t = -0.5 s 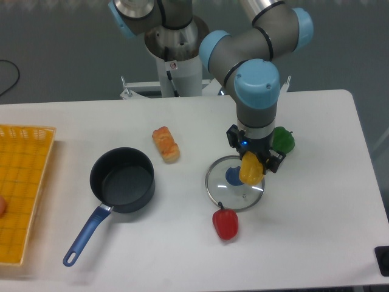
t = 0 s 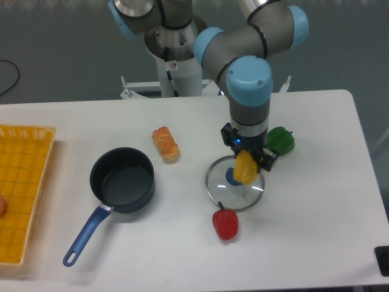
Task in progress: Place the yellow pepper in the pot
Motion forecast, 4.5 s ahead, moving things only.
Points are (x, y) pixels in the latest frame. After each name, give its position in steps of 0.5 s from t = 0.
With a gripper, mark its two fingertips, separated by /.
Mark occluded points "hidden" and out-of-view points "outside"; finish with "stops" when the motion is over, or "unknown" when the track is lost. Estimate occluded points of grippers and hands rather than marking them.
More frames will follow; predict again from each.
yellow pepper: (246, 167) (202, 169) (159, 170) (127, 167) (117, 164) (119, 168) (120, 175) (120, 179) stops
gripper: (258, 168)/(244, 160) (224, 166)/(211, 157) (175, 173)/(163, 164) (128, 166)/(117, 158) (123, 165)/(114, 157) (128, 172)/(112, 157) (131, 173)/(112, 155) (181, 166)/(155, 150) (231, 167)/(202, 151) (268, 169)/(242, 148)

